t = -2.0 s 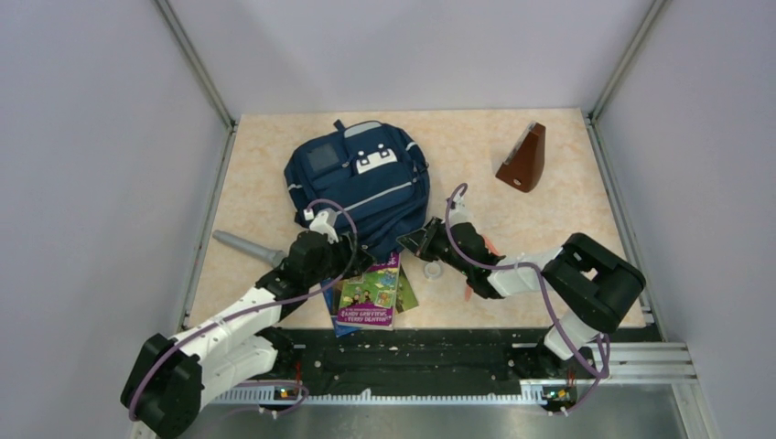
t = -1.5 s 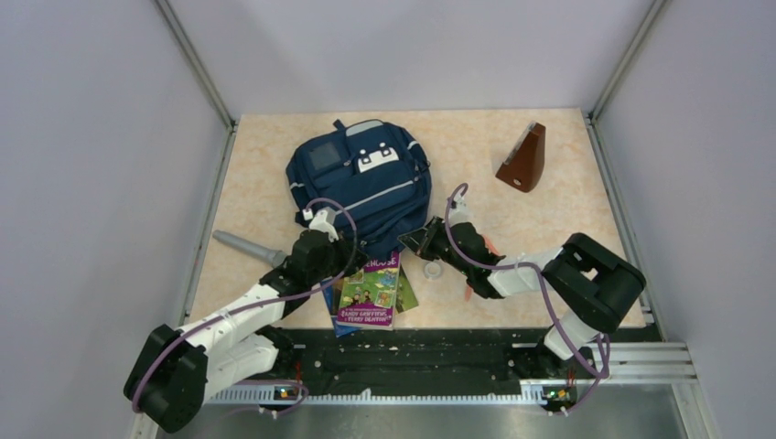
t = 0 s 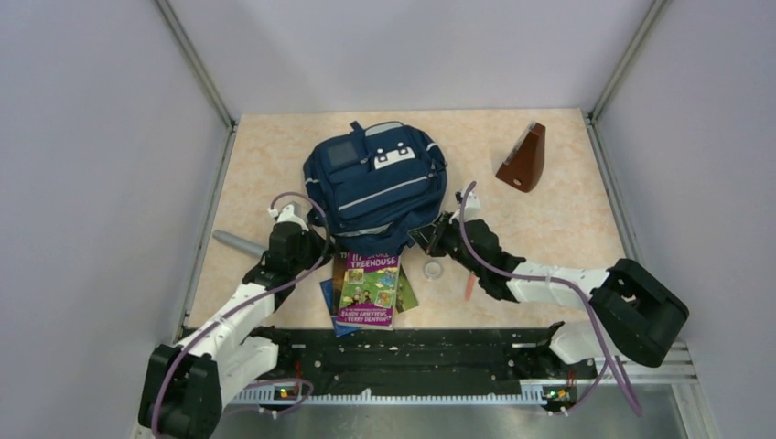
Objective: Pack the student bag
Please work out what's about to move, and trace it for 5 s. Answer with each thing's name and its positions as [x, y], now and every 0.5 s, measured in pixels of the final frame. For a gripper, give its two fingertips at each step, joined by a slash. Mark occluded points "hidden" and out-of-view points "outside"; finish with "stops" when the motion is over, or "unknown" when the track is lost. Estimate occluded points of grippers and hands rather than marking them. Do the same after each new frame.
navy blue backpack: [375, 188] [372, 192] [369, 199] [369, 201] [365, 202] [353, 199] [352, 199] [352, 199] [352, 194] [353, 176] [341, 172]
robot's left gripper: [334, 247]/[334, 247] [319, 236]/[319, 236] [305, 223]/[305, 223] [301, 223]/[303, 222] [273, 203]/[301, 194] [353, 221]/[376, 228] [365, 231]/[379, 238] [367, 234]/[377, 239] [377, 233]/[377, 233] [356, 187]/[356, 187] [346, 182]/[346, 182]
robot's right gripper: [412, 231]/[412, 231] [408, 234]/[408, 234] [405, 239]/[405, 239] [405, 243]/[405, 242] [405, 245]/[406, 245] [398, 240]/[398, 240] [398, 241]/[399, 241] [399, 241]/[399, 241] [401, 239]/[402, 239] [419, 209]/[419, 208] [418, 184]/[423, 184]

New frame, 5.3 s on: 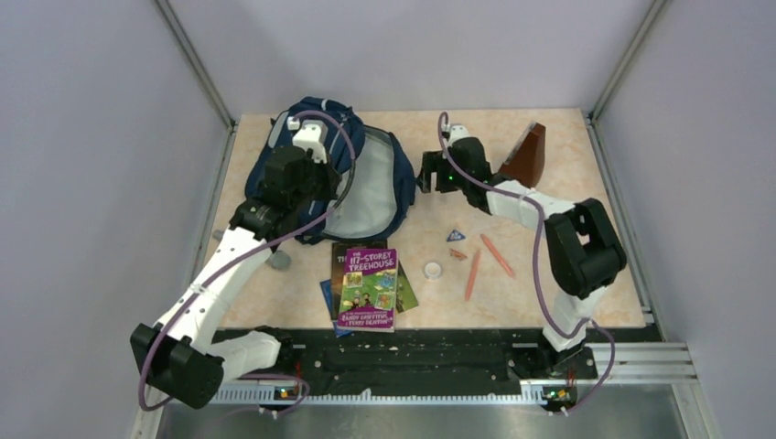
navy blue backpack: [332, 173] [319, 193] stops
purple Treehouse book: [367, 290] [365, 314] [365, 314] [365, 314] [365, 314] [366, 314] [370, 316] [380, 311] [393, 299] [392, 295] [387, 298]
dark Three Days to See book: [360, 284] [352, 307] [352, 307] [352, 307] [352, 307] [352, 307] [357, 308] [367, 305] [375, 299] stops
robot's right gripper: [418, 180]/[441, 177] [429, 205]/[453, 201] [396, 292]/[414, 285] [394, 332]/[412, 328] [386, 341]/[404, 339] [373, 343]/[390, 341] [379, 344]/[382, 344] [399, 337]/[404, 337] [408, 322]/[414, 321] [409, 320]/[421, 317] [396, 323]/[420, 318]

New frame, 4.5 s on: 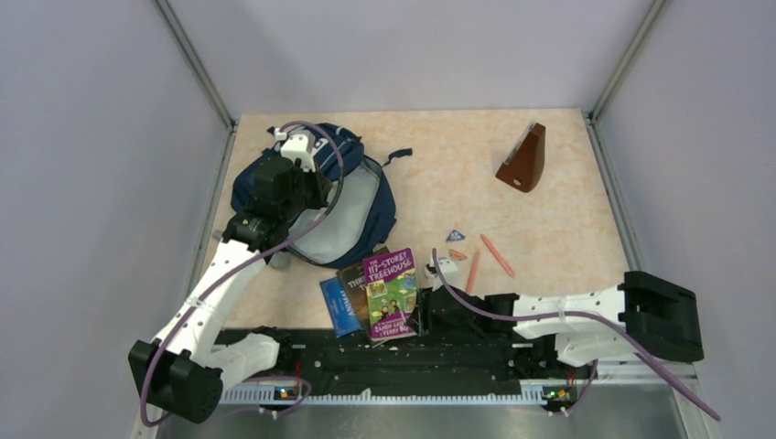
purple Treehouse book: [392, 295] [386, 298] [383, 301] [383, 301] [383, 301] [380, 289] [374, 270] [368, 250] [361, 234] [363, 225] [353, 222]
robot's right gripper: [408, 320]/[421, 317] [396, 323]/[419, 319] [405, 332]/[428, 331] [397, 335]/[416, 336] [392, 339]/[404, 340] [404, 331]/[408, 330] [408, 289]/[413, 287] [392, 261]/[397, 258] [382, 245]/[387, 242] [386, 232]/[391, 231] [366, 217]/[370, 217]

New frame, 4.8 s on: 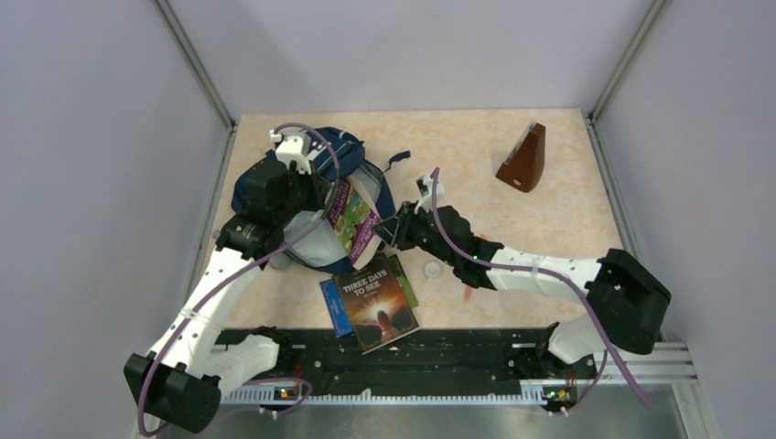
purple Treehouse book: [353, 222] hidden hidden hidden hidden hidden [308, 190] stops
robot's right gripper: [374, 225]/[378, 224] [353, 203]/[357, 203] [344, 201]/[348, 201] [337, 197]/[341, 197] [332, 197]/[350, 197] [347, 201]/[372, 193] [395, 258]/[417, 248] [411, 310]/[427, 305] [405, 327]/[422, 324] [404, 326]/[420, 332] [397, 324]/[409, 330]

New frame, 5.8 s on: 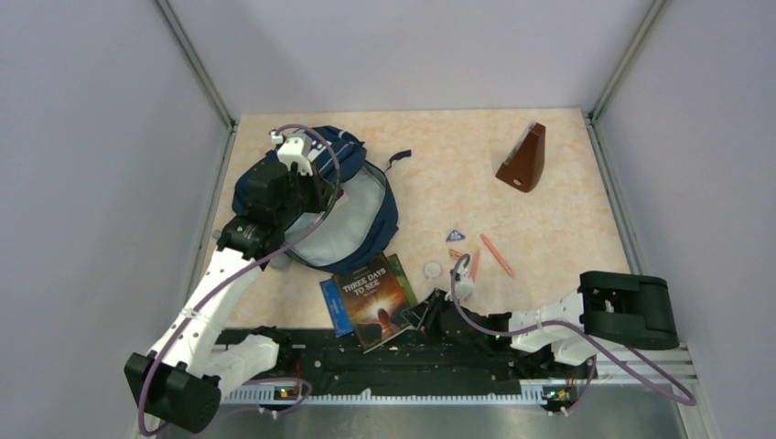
dark Three Days to See book: [375, 302] [373, 300] [395, 265] [387, 232] [380, 228] [369, 219] [346, 210] [334, 205] hidden hidden hidden
robot's right gripper: [402, 311]/[407, 312] [402, 304]/[402, 304] [417, 269]/[418, 269] [417, 246]/[418, 246] [400, 239]/[401, 238] [390, 223]/[391, 223] [361, 207]/[361, 207] [360, 204]/[360, 204] [339, 186]/[340, 186] [337, 184]/[344, 185] [344, 180]/[365, 177]

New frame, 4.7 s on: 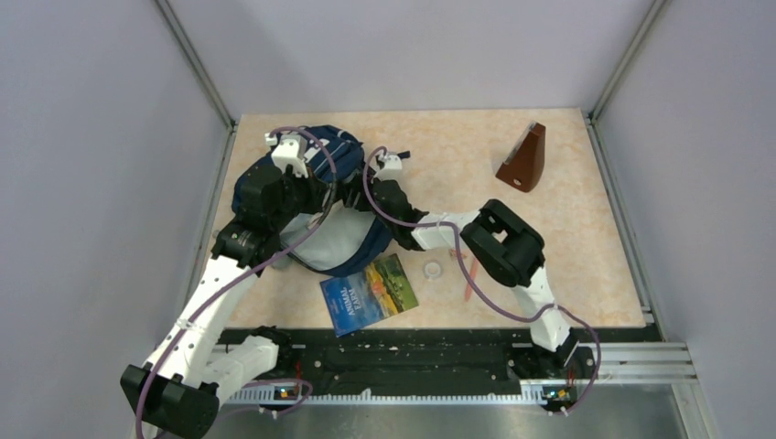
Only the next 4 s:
blue and green Animal Farm book: [369, 295] [369, 295] [369, 295] [369, 295] [367, 297] [363, 301] [362, 302] [357, 307] [355, 307]
robot's right gripper: [340, 187]/[357, 187] [355, 182]/[378, 174] [383, 237]/[400, 227] [388, 253]/[402, 246] [386, 261]/[393, 257] [387, 260]/[395, 256] [383, 265]/[390, 261] [377, 267]/[383, 263] [372, 271]/[376, 268]

